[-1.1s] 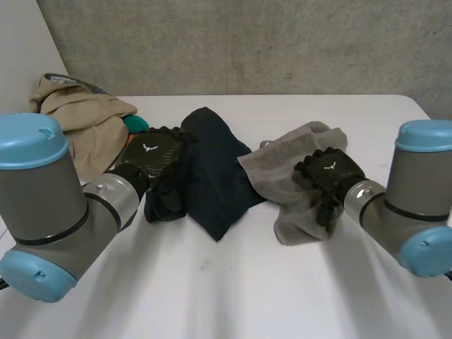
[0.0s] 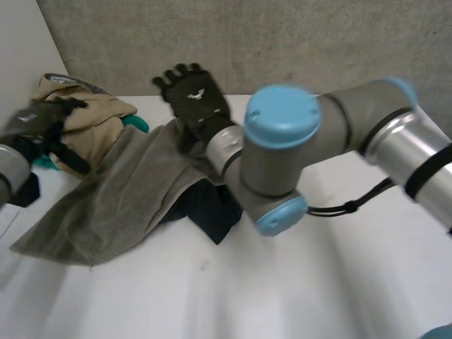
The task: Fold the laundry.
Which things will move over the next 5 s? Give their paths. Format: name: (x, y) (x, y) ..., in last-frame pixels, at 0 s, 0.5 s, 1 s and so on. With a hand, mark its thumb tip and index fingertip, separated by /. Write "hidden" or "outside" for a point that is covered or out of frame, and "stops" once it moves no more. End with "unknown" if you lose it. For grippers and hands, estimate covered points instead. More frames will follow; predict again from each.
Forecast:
grey towel: (131, 191) (131, 179) (94, 148) (60, 148) stops
dark navy shorts: (194, 177) (194, 177) (194, 177) (201, 180) (237, 195) (251, 192) (249, 166) (268, 210) (266, 200) (258, 154) (256, 139)
left robot hand: (86, 169)/(85, 105) (123, 189)/(135, 140) (67, 102)/(69, 73) (92, 139)/(97, 80) (153, 194)/(173, 140) (181, 197)/(192, 171) (267, 191)/(277, 169) (206, 220)/(227, 163) (206, 238)/(234, 182) (201, 108)/(216, 74) (164, 71)/(173, 42)
right robot hand: (183, 148)/(155, 81) (240, 188)/(220, 135) (231, 210)/(216, 177) (237, 203)/(222, 174) (322, 212)/(302, 188) (338, 216)/(311, 165) (357, 201)/(338, 141) (342, 205)/(305, 148) (367, 235)/(326, 187) (367, 111)/(359, 85) (363, 40)/(351, 20)

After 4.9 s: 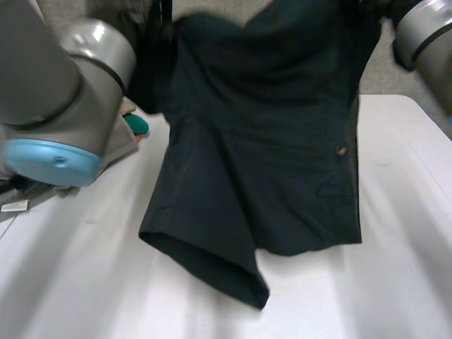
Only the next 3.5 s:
dark navy shorts: (258, 134) (251, 159) (244, 184) (244, 184) (249, 182) (271, 181) (261, 72) (247, 160)
left robot hand: (159, 46)/(166, 18) (183, 172)/(203, 142) (208, 299)/(239, 266) (214, 240)/(235, 189) (215, 227)/(227, 201) (167, 254)/(183, 222) outside (169, 200)/(179, 173)
right robot hand: (367, 18)/(357, 0) (347, 131)/(329, 100) (328, 244)/(302, 200) (327, 220)/(310, 197) (338, 213)/(321, 190) (371, 256)/(347, 235) outside (325, 181)/(311, 157)

